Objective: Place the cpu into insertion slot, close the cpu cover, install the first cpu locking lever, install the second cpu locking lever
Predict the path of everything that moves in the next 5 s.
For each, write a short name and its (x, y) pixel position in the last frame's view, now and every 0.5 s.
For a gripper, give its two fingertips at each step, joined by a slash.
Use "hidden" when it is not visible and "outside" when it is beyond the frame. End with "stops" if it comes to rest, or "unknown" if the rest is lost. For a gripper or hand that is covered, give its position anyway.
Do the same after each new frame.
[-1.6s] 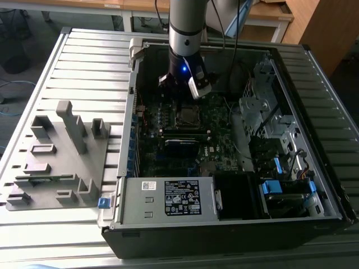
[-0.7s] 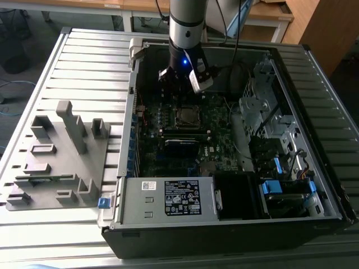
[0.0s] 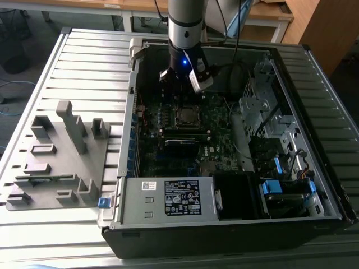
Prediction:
gripper: (173, 107)/(173, 107) (173, 107)/(173, 107) (174, 108)/(174, 108) (177, 108)/(177, 108) (181, 108)/(181, 108) (183, 109)/(183, 109) (183, 110)/(183, 110) stops

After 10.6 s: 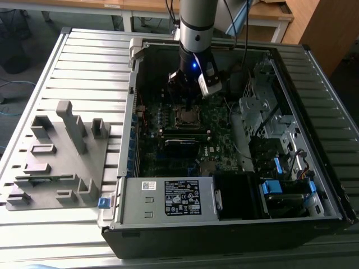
gripper: (181, 110)/(181, 110) (182, 107)/(181, 107) (182, 105)/(181, 105) (182, 104)/(181, 104) (182, 104)/(181, 104) (182, 104)/(181, 104) stops

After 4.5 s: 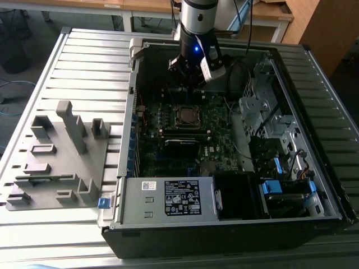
gripper: (182, 101)/(182, 101) (181, 101)/(181, 101) (179, 101)/(179, 101) (176, 101)/(176, 101) (172, 102)/(171, 102) (167, 102)/(167, 102) (164, 102)/(163, 102) (161, 102)/(161, 102) (161, 101)/(161, 101) stops

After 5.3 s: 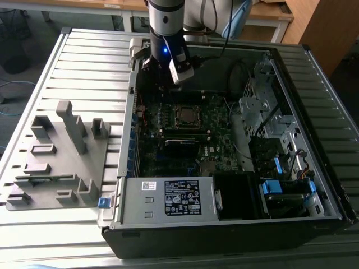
gripper: (157, 101)/(157, 101) (156, 99)/(156, 99) (155, 100)/(155, 100) (154, 99)/(154, 99) (154, 98)/(154, 98) (154, 97)/(154, 97) (154, 95)/(154, 95) (154, 94)/(154, 94) (154, 93)/(154, 93) (155, 93)/(155, 93) (159, 93)/(159, 93)

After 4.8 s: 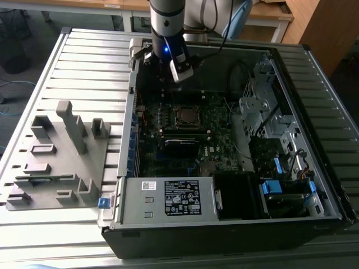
metal cpu locking lever: (172, 96) (175, 96) (179, 97) (185, 99) stops
gripper: (157, 93)/(157, 93) (162, 93)/(162, 93) (167, 93)/(167, 93) (169, 93)/(169, 93) (169, 93)/(169, 93) (169, 94)/(169, 94) (170, 94)/(169, 94) (172, 94)/(172, 94) (173, 96)/(173, 96) (175, 96)/(175, 96) (176, 97)/(176, 97)

